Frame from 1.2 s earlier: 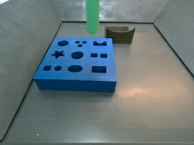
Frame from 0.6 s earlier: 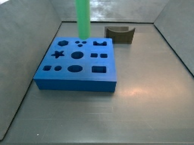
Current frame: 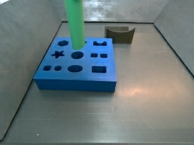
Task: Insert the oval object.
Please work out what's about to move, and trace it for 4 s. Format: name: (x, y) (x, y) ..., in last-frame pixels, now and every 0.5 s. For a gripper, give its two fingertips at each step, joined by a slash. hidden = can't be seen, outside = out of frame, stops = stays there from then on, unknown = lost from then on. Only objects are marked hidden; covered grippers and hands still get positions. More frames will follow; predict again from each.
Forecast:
green oval peg: (75, 16) (76, 24) (75, 31) (74, 36) (73, 40) (72, 43) (73, 48) (75, 55) (75, 59)
gripper: outside (77, 11)/(68, 6) (73, 22)/(70, 16) (69, 29)/(72, 22) (67, 32)/(71, 25) (65, 36)/(71, 29) (69, 42)/(75, 35) (69, 48)/(75, 41) (70, 53)/(75, 46)

